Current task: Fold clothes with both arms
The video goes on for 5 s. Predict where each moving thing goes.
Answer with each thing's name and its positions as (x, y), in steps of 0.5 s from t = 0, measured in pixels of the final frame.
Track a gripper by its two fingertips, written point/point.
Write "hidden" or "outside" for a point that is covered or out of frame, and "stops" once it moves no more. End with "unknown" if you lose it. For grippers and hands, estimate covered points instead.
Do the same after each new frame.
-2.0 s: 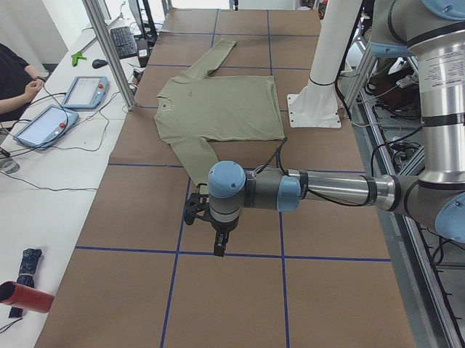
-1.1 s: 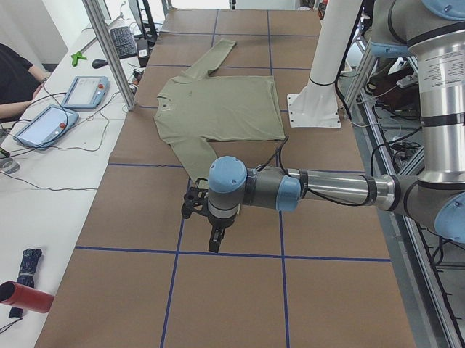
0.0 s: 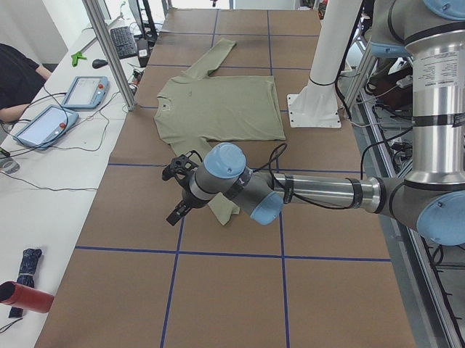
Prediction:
robot's right gripper: (214, 9)/(212, 3) (215, 27)/(215, 22) (218, 39)/(218, 35) (221, 41)/(221, 38) stops

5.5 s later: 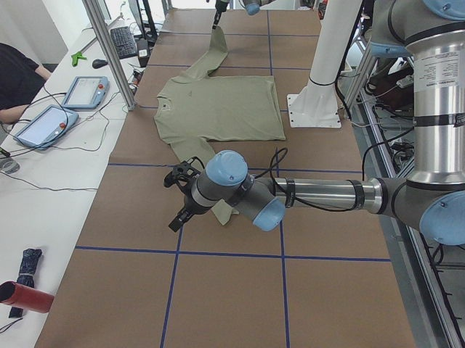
robot's left gripper: (174, 226)/(193, 207) (175, 227)/(193, 208) (176, 228)/(194, 208) (176, 230)/(194, 210) (177, 233)/(195, 213) (177, 237)/(195, 217) (176, 238)/(194, 219) (175, 237)/(194, 217) (172, 233)/(191, 214) (181, 225)/(198, 206) (203, 223)/(219, 206)
robot's right gripper: (214, 31)/(214, 31) (203, 26)/(203, 25) (194, 42)/(194, 42) (186, 69)/(187, 68) (185, 75)/(185, 75) (190, 88)/(190, 88) (195, 94)/(195, 94) (191, 102)/(193, 98) (181, 96)/(189, 86) (175, 70)/(181, 61) (188, 33)/(189, 26)

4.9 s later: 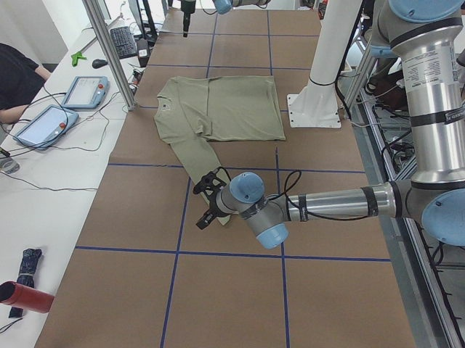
robot's left gripper: (200, 223)/(216, 206) (212, 223)/(228, 209) (215, 224)/(229, 211) (210, 225)/(222, 214) (213, 226)/(224, 215) (215, 226)/(227, 215) (217, 225)/(228, 215) (220, 223)/(228, 216) (222, 221)/(228, 216) (225, 218)/(227, 217) (230, 211)/(230, 210)
robot's right gripper: (185, 39)/(186, 31) (202, 17)/(201, 11) (208, 13)/(207, 7) stops

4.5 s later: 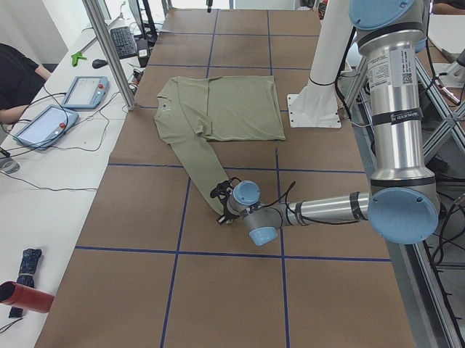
olive green long-sleeve shirt: (213, 121) (213, 120) (213, 119) (213, 116) (214, 114) (215, 112) (217, 111) stops
robot's left gripper: (225, 219)/(226, 217) (230, 211)/(230, 210) (219, 196)/(220, 196) (189, 155)/(190, 155) (178, 114)/(178, 114) (185, 87)/(185, 87) (199, 80)/(199, 80) (208, 80)/(208, 80) (212, 79)/(213, 77) (208, 78)/(211, 67) (207, 89)/(212, 78)
robot's right gripper: (209, 14)/(208, 7) (209, 14)/(208, 8) (210, 14)/(209, 7) (213, 10)/(211, 4) (217, 6)/outside (219, 5)/outside (219, 5)/outside (220, 5)/outside (220, 5)/outside (219, 5)/outside (217, 19)/(217, 14)

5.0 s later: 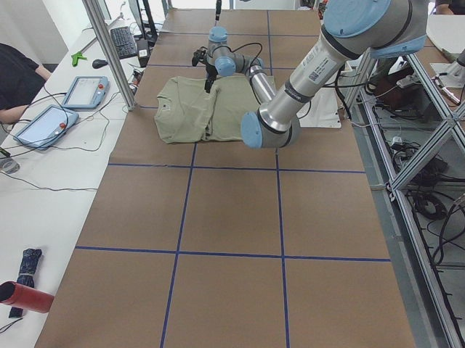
robot's left gripper: (208, 92)/(213, 80) (223, 111)/(229, 97) (248, 125)/(251, 110) (272, 134)/(271, 123) (280, 139)/(279, 128) (281, 141)/(280, 132) (281, 142)/(281, 135) (282, 139)/(282, 137) (281, 132)/(281, 132) (280, 124)/(280, 124) (280, 121)/(280, 120)
robot's right gripper: (217, 21)/(217, 16) (230, 43)/(232, 38) (250, 53)/(252, 48) (256, 57)/(258, 53) (256, 57)/(258, 53) (256, 57)/(258, 53) (256, 57)/(258, 53) (257, 58)/(258, 53) (258, 60)/(260, 55) (262, 65)/(265, 61) (267, 71)/(269, 66)

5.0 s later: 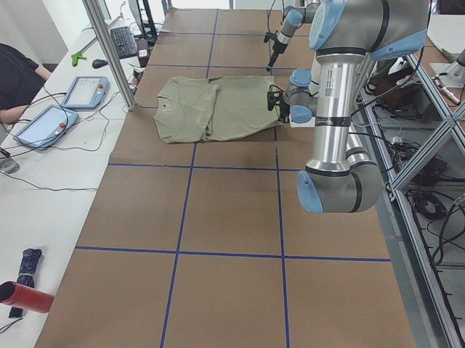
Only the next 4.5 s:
robot's left gripper: (280, 121)/(280, 120) (280, 119)/(280, 118) (280, 118)/(280, 117) (280, 117)/(280, 117) (280, 117)/(280, 117) (280, 117)/(280, 117) (281, 115)/(280, 115) (292, 98)/(292, 98) (289, 83)/(289, 82) (245, 93)/(245, 92)
robot's right gripper: (267, 72)/(270, 66) (268, 78)/(270, 73) (268, 80)/(270, 75) (269, 80)/(271, 77) (270, 80)/(271, 77) (270, 79)/(271, 77) (271, 76)/(271, 76) (277, 57)/(277, 57) (274, 41)/(274, 41) (247, 47)/(247, 47)

